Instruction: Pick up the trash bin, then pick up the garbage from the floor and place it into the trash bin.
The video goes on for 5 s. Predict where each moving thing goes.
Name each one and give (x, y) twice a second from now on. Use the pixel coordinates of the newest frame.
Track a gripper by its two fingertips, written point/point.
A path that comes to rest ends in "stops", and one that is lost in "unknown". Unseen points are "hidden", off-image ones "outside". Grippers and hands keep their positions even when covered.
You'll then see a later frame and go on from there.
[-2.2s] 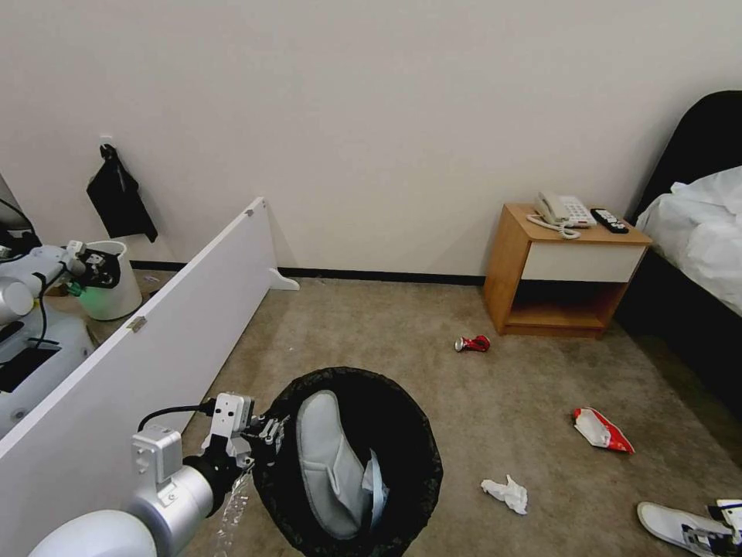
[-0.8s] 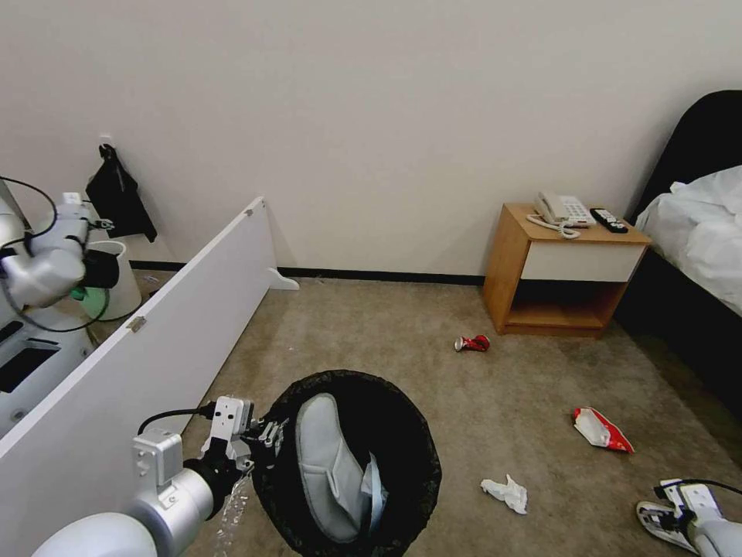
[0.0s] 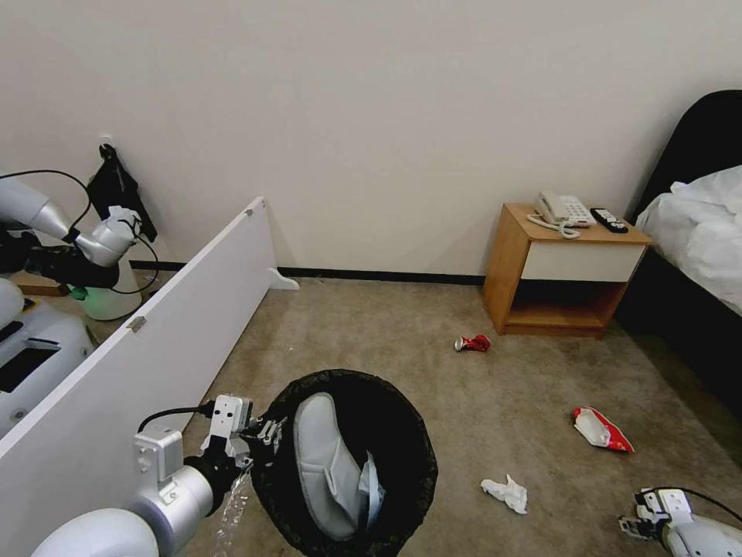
white slipper: (692, 531) (692, 531) (695, 531) (696, 528) (702, 528) (705, 527) (710, 527) (727, 505) (723, 432) (645, 335) (546, 293)
light blue face mask: (371, 490) (372, 491) (373, 493) (374, 495) (374, 495) (374, 494) (375, 494) (377, 493) (376, 493) (373, 505) (372, 509)
robot's left gripper: (286, 411)/(289, 411) (286, 412)/(289, 412) (288, 414)/(290, 414) (288, 416)/(290, 416) (288, 415)/(291, 416) (289, 415)/(291, 416) (289, 415)/(291, 416) (290, 415)/(293, 415) (291, 414)/(293, 415) (292, 421)/(295, 422) (295, 424)/(297, 425)
robot's right gripper: (675, 521)/(625, 520) (682, 529)/(630, 526) (698, 532)/(644, 528) (702, 530)/(647, 525) (693, 528)/(663, 525) (678, 527)/(678, 527) (681, 527)/(681, 527) (710, 484)/(710, 484) (718, 407)/(717, 407) (644, 317)/(644, 318) (565, 247)/(565, 247)

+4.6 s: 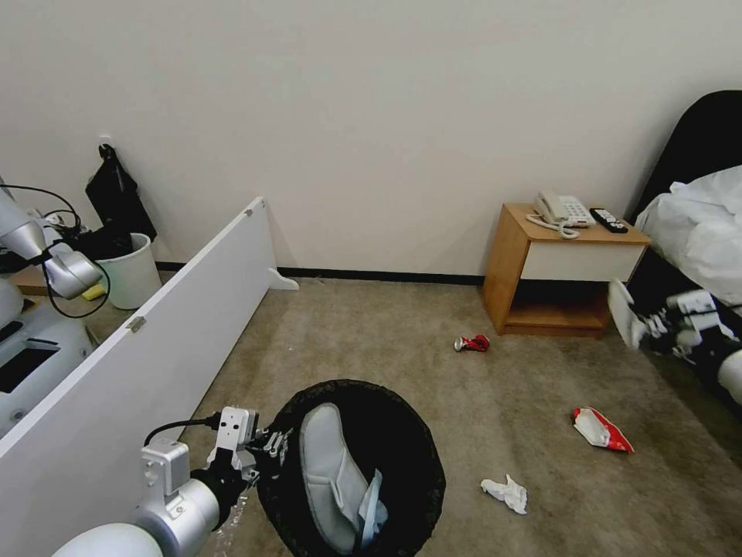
trash bin with black liner: (351, 475) (352, 474) (354, 474) (355, 473) (348, 468) (341, 463) stops
white slipper: (626, 314) (526, 287) (425, 260) (325, 233) (315, 311) (319, 358) (344, 358) (359, 381) (355, 398) (355, 427) (362, 497)
white slipper: (333, 478) (334, 478) (335, 477) (336, 477) (330, 467) (325, 460) (321, 458) stops
light blue face mask: (372, 508) (372, 509) (371, 510) (371, 511) (364, 500) (359, 492) (354, 488) (355, 488) (357, 489) (359, 489) (363, 493)
robot's left gripper: (292, 422)/(294, 422) (296, 426)/(298, 426) (298, 426)/(301, 427) (297, 421)/(299, 422) (290, 410)/(292, 410) (282, 407)/(284, 407) stops
robot's right gripper: (634, 306)/(633, 306) (550, 238)/(549, 239) (483, 219)/(483, 219) (406, 245)/(406, 245) (364, 329)/(364, 330) (377, 360)/(377, 360) (390, 356)/(390, 357) (398, 378)/(398, 378) (391, 393)/(391, 393) (391, 404)/(389, 407) (399, 391)/(379, 420)

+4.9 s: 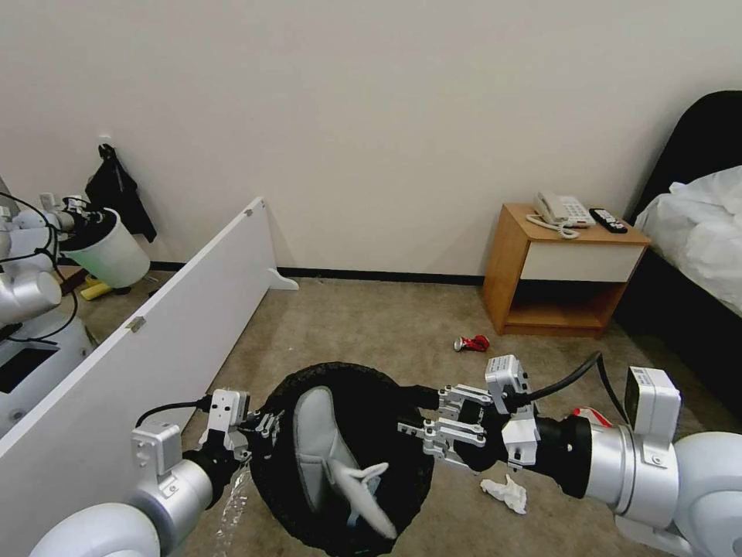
trash bin with black liner: (342, 460) (342, 461) (342, 463) (328, 461) (304, 451) (270, 431) (246, 416) (249, 416) (251, 417) (254, 420) (259, 424)
white slipper: (362, 497) (361, 500) (361, 503) (349, 499) (327, 486) (296, 461) (274, 444) (277, 445) (279, 446) (281, 449) (286, 455)
white slipper: (323, 454) (324, 455) (325, 457) (312, 456) (290, 448) (258, 431) (236, 418) (238, 419) (240, 420) (242, 421) (245, 425)
light blue face mask: (363, 492) (364, 495) (365, 498) (353, 494) (332, 482) (301, 459) (279, 442) (282, 443) (285, 444) (287, 446) (291, 450)
robot's left gripper: (284, 404)/(286, 405) (284, 406)/(287, 407) (284, 410)/(286, 411) (275, 413)/(278, 413) (242, 403)/(245, 404) (205, 389)/(208, 389) (186, 382)/(189, 381) (187, 383)/(189, 383) (191, 383)/(193, 383) (192, 382)/(195, 382) (197, 385)/(200, 385)
robot's right gripper: (397, 393)/(381, 417) (415, 352)/(382, 396) (509, 273)/(456, 289) (588, 332)/(527, 339) (573, 370)/(517, 378) (567, 372)/(512, 385) (497, 389)/(455, 408) (489, 430)/(446, 445) (511, 459)/(465, 473) (518, 490)/(471, 505) (501, 462)/(461, 489)

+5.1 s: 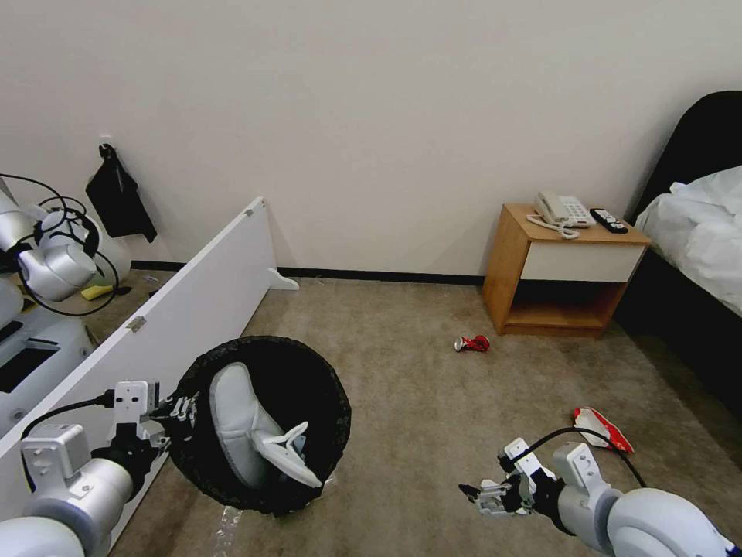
trash bin with black liner: (260, 425) (263, 425) (267, 425) (265, 421) (265, 418) (268, 416) (269, 414) (268, 412) stops
white slipper: (246, 426) (249, 425) (254, 425) (251, 421) (252, 419) (254, 417) (254, 415) (254, 413) stops
robot's left gripper: (197, 386)/(200, 386) (200, 385)/(203, 384) (206, 384)/(208, 384) (202, 382)/(204, 382) (203, 379)/(206, 379) (206, 377)/(208, 377) (206, 375)/(208, 375) (206, 374)/(209, 374) stops
robot's right gripper: (504, 456)/(466, 487) (497, 447)/(460, 482) (487, 448)/(451, 489) (462, 442)/(428, 480) (430, 436)/(396, 469) (408, 444)/(376, 478) (401, 432)/(372, 466) (390, 427)/(361, 460) (375, 427)/(347, 460) (334, 433)/(304, 467) (316, 450)/(287, 487)

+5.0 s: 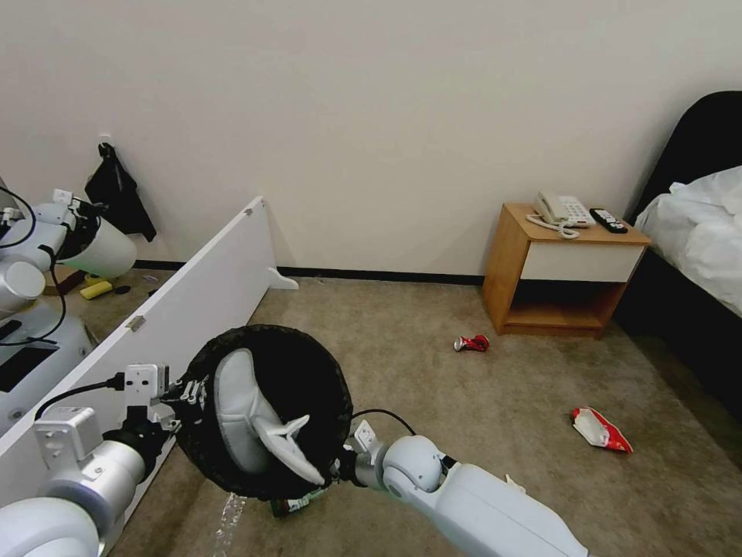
trash bin with black liner: (263, 412) (266, 410) (269, 408) (269, 405) (267, 403) (255, 398) (245, 393) (246, 392) stops
white slipper: (288, 448) (291, 445) (294, 442) (295, 439) (294, 437) (283, 429) (274, 423) stops
white slipper: (248, 412) (251, 410) (253, 408) (254, 407) (252, 406) (242, 401) (233, 397) stops
light blue face mask: (292, 439) (296, 436) (299, 434) (301, 432) (299, 430) (288, 425) (280, 421) (280, 419) stops
robot's left gripper: (206, 369)/(209, 369) (208, 369)/(210, 369) (208, 368)/(211, 368) (207, 367)/(210, 367) (207, 367)/(210, 367) (191, 361)/(194, 361) (180, 358)/(183, 357) stops
robot's right gripper: (316, 450)/(287, 488) (323, 457)/(295, 493) (327, 457)/(299, 492) (332, 455)/(306, 489) (341, 454)/(315, 487) (340, 452)/(315, 486) (337, 451)/(314, 486) (336, 453)/(314, 489) (331, 456)/(314, 496) (335, 459)/(321, 500) (337, 456)/(323, 496)

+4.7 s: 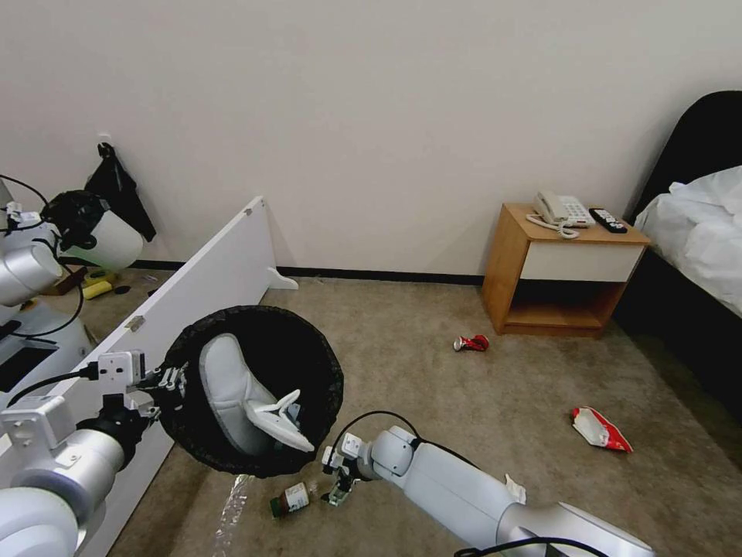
clear bottle with green cap: (304, 496) (304, 496) (304, 496) (302, 492) (302, 479) (304, 470) stops
robot's right gripper: (338, 457)/(324, 498) (335, 453)/(322, 494) (334, 452)/(320, 492) (330, 459)/(318, 491) (326, 470)/(322, 480) (326, 471)/(326, 471) (329, 468)/(327, 472) (332, 445)/(320, 468) (333, 433)/(316, 468) (330, 432)/(312, 468) (327, 429)/(308, 464)

